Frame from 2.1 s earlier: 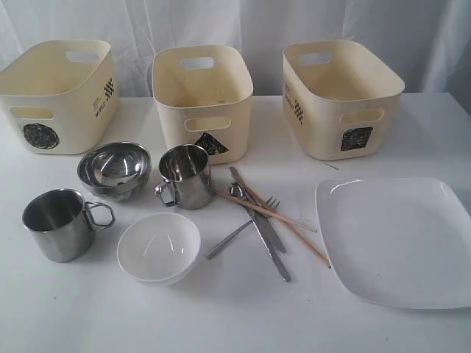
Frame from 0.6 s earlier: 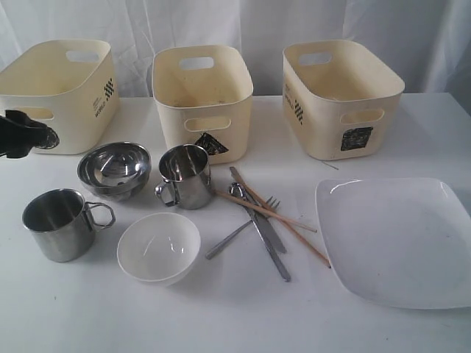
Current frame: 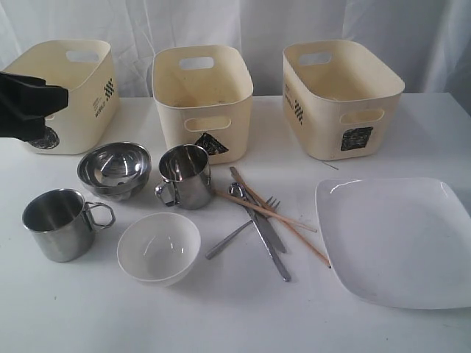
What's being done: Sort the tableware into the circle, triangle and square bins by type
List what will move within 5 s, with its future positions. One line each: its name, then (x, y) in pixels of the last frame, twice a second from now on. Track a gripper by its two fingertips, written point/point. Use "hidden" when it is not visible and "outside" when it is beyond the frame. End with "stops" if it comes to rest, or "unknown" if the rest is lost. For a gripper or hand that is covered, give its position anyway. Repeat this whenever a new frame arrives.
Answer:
steel mug: (63, 225) (63, 225) (63, 225) (63, 225) (63, 225) (51, 212) (44, 144) (47, 72) (50, 105) stops
robot's left gripper: (55, 89)/(82, 96) (32, 70)/(62, 65) (20, 166)/(58, 166) (8, 193)/(57, 185) (13, 205)/(60, 198) (36, 219)/(63, 217) outside (20, 38)/(48, 38) (30, 45)/(66, 42) (60, 143)/(112, 137) (71, 161)/(117, 153)

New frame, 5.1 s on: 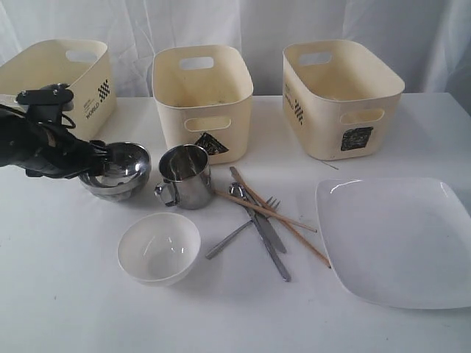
steel bowl: (114, 171) (119, 170) (70, 112) (30, 36) (46, 64) (46, 74) stops
robot's left gripper: (76, 166)/(121, 158) (103, 167)/(119, 164) (42, 77)/(62, 77) outside/(15, 12) (21, 47)/(42, 44) (15, 22)/(42, 15) (81, 73)/(128, 76) (128, 137)/(168, 140) (157, 150)/(192, 156) (167, 158)/(199, 164) (181, 158)/(187, 159)

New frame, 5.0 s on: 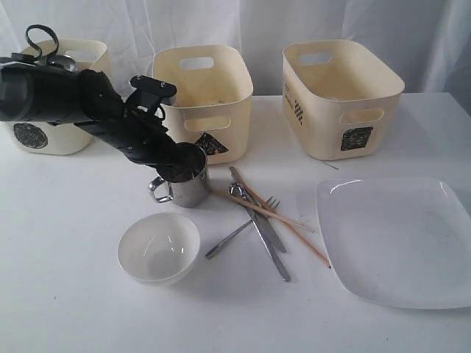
steel mug: (183, 176) (133, 121) (58, 53) (36, 58) (35, 66) stops
white bowl: (159, 249) (159, 249) (159, 249) (159, 249) (159, 249) (159, 249) (159, 249) (152, 244) (107, 171) (32, 38) (50, 58)
robot's left gripper: (181, 158)/(187, 159) (137, 112)/(144, 114) (30, 14)/(38, 15) (11, 16)/(30, 17) (26, 46)/(44, 44) (54, 53)/(76, 53) (121, 209)/(160, 212) (123, 238)/(159, 243) (100, 131)/(106, 132) (4, 20)/(10, 20) (23, 41)/(29, 42)

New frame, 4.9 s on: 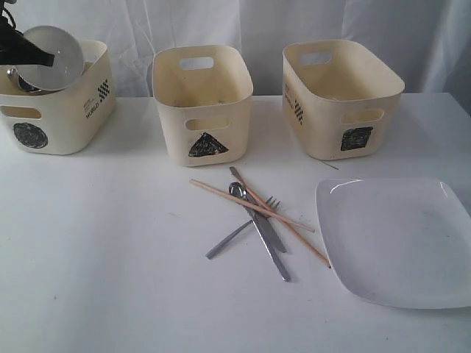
robot's left gripper: (27, 41)/(33, 42) (10, 49)/(18, 50) (18, 41)/(45, 44) (10, 28)/(44, 30) outside outside outside outside stops

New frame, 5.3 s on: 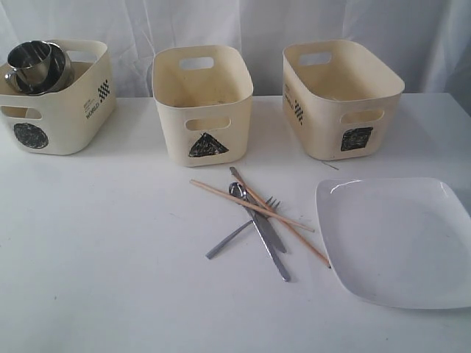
wooden chopstick: (252, 206) (252, 206) (252, 206) (252, 206) (252, 206) (242, 202) (248, 110) (250, 50) (253, 28) (252, 24) (239, 64)
wooden chopstick: (282, 220) (282, 220) (282, 220) (282, 220) (282, 220) (273, 230) (273, 152) (254, 88) (247, 59) (243, 50) (224, 85)
steel spoon: (259, 230) (259, 230) (259, 230) (259, 230) (259, 230) (258, 228) (263, 145) (248, 79) (243, 50) (242, 36) (232, 54)
steel knife: (258, 210) (258, 210) (258, 210) (258, 210) (258, 210) (241, 213) (242, 123) (242, 54) (245, 28) (248, 18) (239, 48)
robot's right gripper: outside (286, 174)/(316, 142) (229, 210)/(254, 183) (230, 218)/(254, 192) (235, 215)/(262, 193) (237, 214)/(242, 211) (227, 121)/(233, 118) (236, 40)/(243, 41) (258, 21)/(263, 25) outside/(257, 4) (241, 19)/(246, 22)

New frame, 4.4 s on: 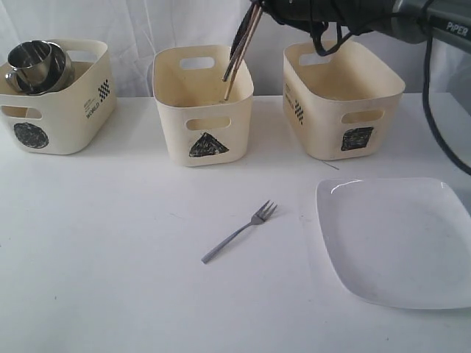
wooden chopstick: (255, 16) (242, 53) (228, 106) (223, 114) (217, 122) (217, 122) (217, 122) (217, 122) (217, 122) (217, 122) hidden
wooden chopstick: (246, 42) (230, 81) (201, 99) (203, 98) stops
steel spoon: (243, 33) (238, 46) (208, 88) (209, 106) (211, 124) (211, 124) (211, 124) (211, 124) (211, 124) (211, 124) hidden
steel knife: (249, 15) (244, 31) (219, 118) (219, 118) (219, 119) (219, 119) (219, 119) (219, 119) (219, 119) (219, 119) hidden
steel fork: (240, 231) (240, 231) (240, 231) (240, 231) (240, 231) (240, 231) (240, 231) (240, 231) (238, 230) (211, 217) (193, 157)
robot's right gripper: outside/(259, 4) (247, 14)/(252, 19) (205, 36)/(221, 42) (207, 38)/(225, 39) (238, 118)/(255, 112) (241, 213)/(243, 185) (242, 225)/(234, 189) (239, 233)/(231, 200) (241, 243)/(236, 213) (218, 245)/(218, 242) (197, 132)/(200, 131)

